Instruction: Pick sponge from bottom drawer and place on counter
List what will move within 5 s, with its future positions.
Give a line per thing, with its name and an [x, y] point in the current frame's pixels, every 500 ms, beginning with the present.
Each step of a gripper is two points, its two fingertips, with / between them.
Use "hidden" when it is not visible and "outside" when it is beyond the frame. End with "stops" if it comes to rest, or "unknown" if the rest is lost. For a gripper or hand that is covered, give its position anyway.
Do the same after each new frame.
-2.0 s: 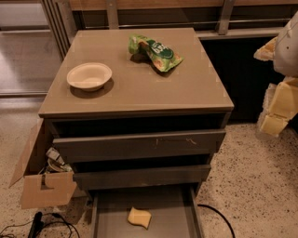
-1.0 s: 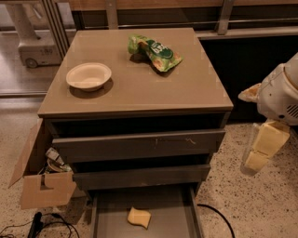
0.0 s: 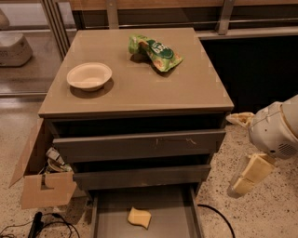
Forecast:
robot gripper: [226, 118]/[233, 194] [216, 132]/[212, 205] [210, 140]/[198, 209] [206, 146]/[188, 209] [201, 151]/[177, 209] [194, 165]/[173, 220] [187, 178]/[169, 230] [184, 179]/[168, 230] [180, 180]/[162, 228] [176, 181]/[158, 225] [176, 183]/[159, 226]

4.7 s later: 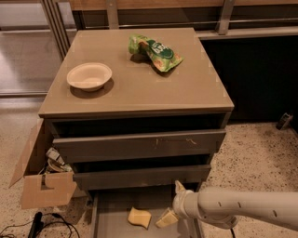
robot gripper: [176, 181]/[157, 225] [177, 183]/[159, 227] [176, 182]/[161, 224] [175, 178]/[161, 219] [173, 183]/[160, 223] [170, 192]/[158, 230] [168, 202]/[156, 236] [162, 203]/[150, 236] [155, 206]/[144, 236] [151, 205]/[141, 236] [150, 204]/[140, 236]

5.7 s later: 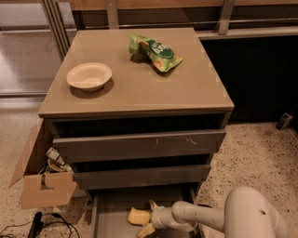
yellow sponge: [139, 218] [139, 218] [139, 218] [140, 215] [139, 215] [139, 215] [139, 215] [142, 213] [147, 212] [154, 206] [165, 193]
robot gripper: [150, 201]/[138, 236] [148, 202]/[137, 236] [147, 205]/[136, 234] [145, 206]/[137, 226] [143, 208]/[137, 223] [142, 209]/[136, 224] [142, 208]/[136, 223] [144, 206]/[140, 222] [149, 204]/[145, 222] [156, 197]/[153, 217] [167, 184]/[163, 204]

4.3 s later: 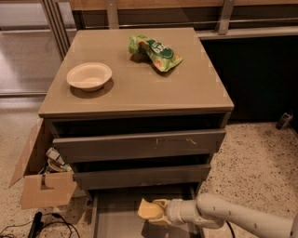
yellow sponge: [151, 210] [162, 198] [167, 189] [170, 183] [173, 170] [177, 154] [180, 137] [178, 104] [172, 82] [168, 70] [168, 68]
robot gripper: [153, 201]/[149, 221] [164, 188]/[160, 208] [169, 180]/[165, 200] [171, 173]/[168, 195] [175, 159]/[171, 183] [178, 141]/[174, 166] [182, 124]/[177, 150] [179, 89]/[175, 118] [173, 68]/[169, 96] [168, 56]/[166, 82] [169, 54]/[166, 79]

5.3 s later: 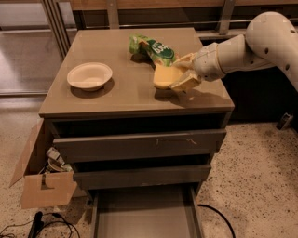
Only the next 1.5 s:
yellow sponge: [171, 77] [172, 82] stops
robot gripper: [173, 64]/[169, 87] [174, 69]/[171, 92] stops

